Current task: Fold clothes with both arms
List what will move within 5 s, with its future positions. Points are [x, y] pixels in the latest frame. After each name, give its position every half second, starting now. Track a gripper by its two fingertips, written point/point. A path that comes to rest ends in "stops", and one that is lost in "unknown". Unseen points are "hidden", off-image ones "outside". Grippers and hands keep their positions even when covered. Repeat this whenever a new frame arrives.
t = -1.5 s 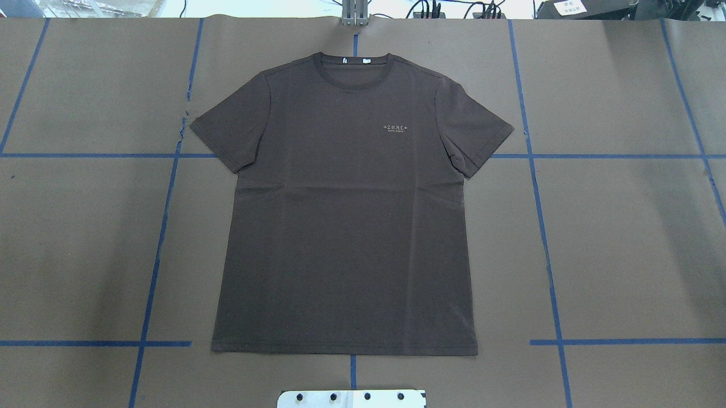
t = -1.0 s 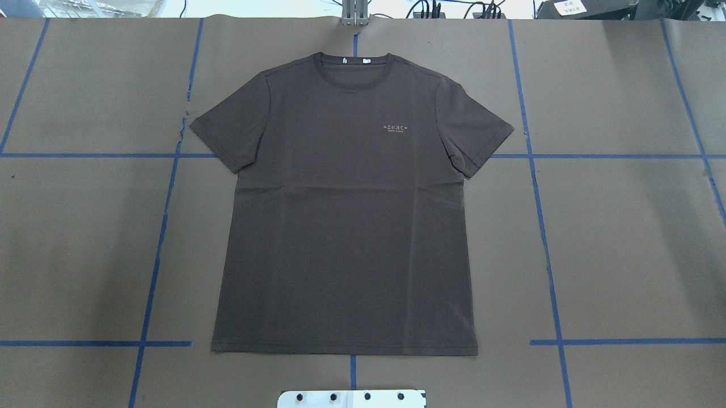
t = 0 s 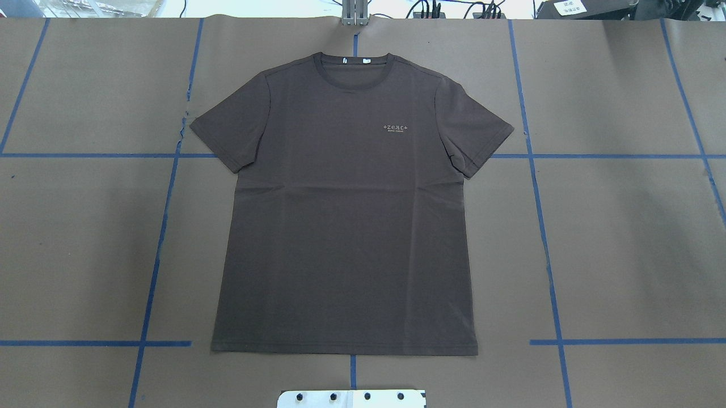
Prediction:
robot's right gripper: outside [611, 65]/[650, 54] [516, 87]/[547, 86] [495, 114]/[517, 113] [493, 125]/[514, 123] [494, 129]/[515, 127] [495, 129]/[515, 127] [497, 124]/[498, 124] [465, 107]/[466, 107] [432, 109]/[433, 109] [424, 109]/[425, 109]

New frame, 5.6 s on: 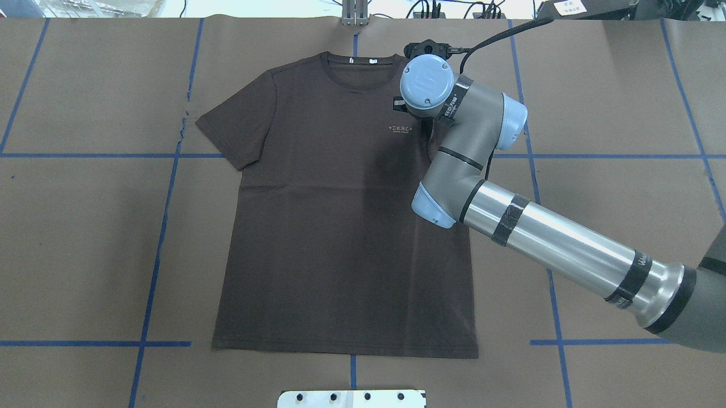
robot's left gripper: outside outside [67, 46]/[103, 49] [150, 79]/[183, 75] [183, 109]/[211, 106] [193, 116]/[218, 115] [193, 116]/[218, 116] [193, 117]/[217, 117] [194, 118]/[218, 118] [200, 118]/[214, 118] [212, 113]/[213, 113]
robot's right gripper: [407, 104]/[421, 104] [411, 68]/[452, 65] [489, 49]/[531, 43] [530, 51]/[570, 44] [532, 53]/[573, 45] [533, 53]/[574, 45] [533, 53]/[574, 45] [535, 55]/[576, 48] stops

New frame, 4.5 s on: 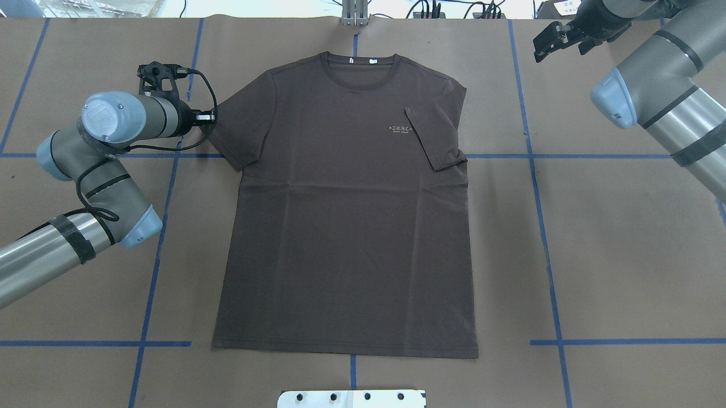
robot's left gripper: [199, 118]/[215, 118] [211, 114]/[212, 114] [237, 99]/[237, 99] [265, 101]/[266, 101] [278, 108]/[279, 108] [270, 107]/[292, 108] [248, 121]/[289, 127] [224, 171]/[266, 175] [198, 273]/[240, 274] [209, 328]/[235, 326] [207, 332]/[231, 330]
robot's right gripper: [537, 58]/[578, 50] [538, 58]/[579, 51] [538, 58]/[579, 51] [538, 57]/[579, 50] [537, 57]/[578, 51] [521, 60]/[563, 57] [463, 123]/[506, 128] [445, 240]/[489, 251] [440, 299]/[480, 310] stops

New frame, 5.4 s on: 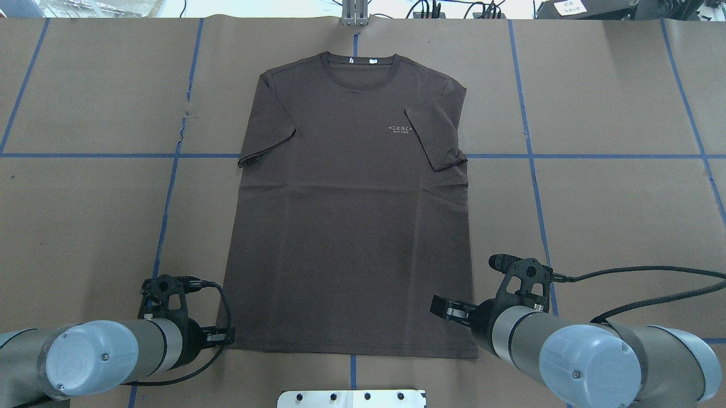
robot's left gripper: [208, 334]/[231, 332] [213, 338]/[232, 337] [224, 339]/[226, 339] [228, 339]/[229, 339] [235, 339]/[236, 339] stops
robot's right gripper: [439, 302]/[480, 312] [439, 302]/[479, 313] [439, 303]/[479, 313] [443, 318]/[477, 329] [454, 334]/[483, 343] [457, 338]/[485, 346] [460, 340]/[482, 346] [463, 342]/[478, 346] [468, 344]/[477, 346] [469, 346]/[488, 351] [474, 348]/[475, 349]

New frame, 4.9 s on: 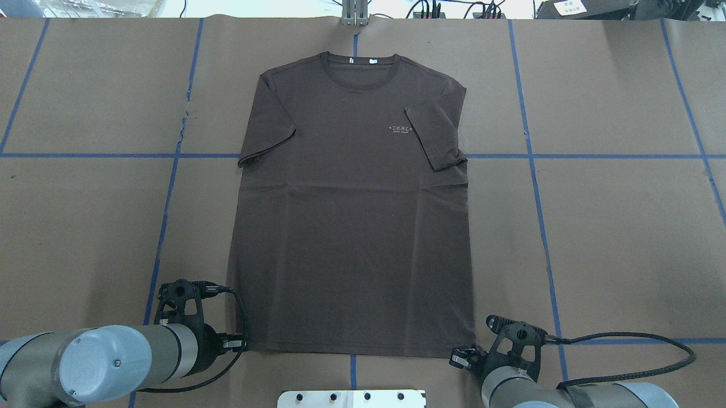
dark brown T-shirt: [353, 207] [354, 210] [358, 232] [358, 239] [355, 211] [354, 193] [354, 191] stops
robot's left gripper: [237, 339]/[238, 339] [240, 339]/[241, 338] [236, 356]/[238, 356] [216, 340]/[217, 340] [210, 205]/[211, 205] [221, 157]/[222, 157] [234, 140]/[235, 140] [240, 137]/[241, 137] [232, 136]/[249, 138] [202, 162]/[243, 165] [229, 235]/[256, 231]
robot's right gripper: [472, 348]/[478, 349] [472, 346]/[473, 347] [492, 353]/[493, 353] [521, 335]/[522, 336] [496, 231]/[497, 232] [487, 153]/[488, 153] [465, 123]/[466, 123] [461, 123]/[461, 124] [460, 122]/[470, 126] [465, 105]/[504, 110] [469, 103]/[510, 108]

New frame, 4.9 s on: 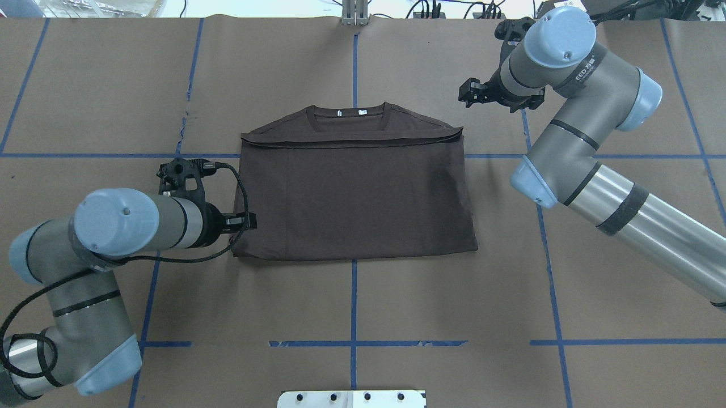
dark brown T-shirt: [355, 187] [355, 187] [355, 187] [355, 187] [355, 187] [353, 186] [323, 178] [272, 148] [254, 137] stops
robot's left gripper: [220, 222]/[253, 219] [237, 249]/[256, 246] [234, 251]/[253, 248] [232, 253]/[251, 249] [241, 256]/[246, 255] [233, 240]/[234, 240] [173, 153]/[174, 153] [167, 72]/[168, 72] [161, 43]/[173, 45] [143, 39]/[182, 48] [143, 40]/[182, 49]
robot's right gripper: [469, 103]/[509, 108] [470, 103]/[510, 108] [470, 103]/[510, 108] [470, 103]/[510, 108] [471, 104]/[511, 108] [471, 104]/[511, 108] [470, 104]/[510, 109] [467, 103]/[507, 108] [442, 105]/[481, 113] [373, 108]/[406, 118] [336, 124]/[357, 130]

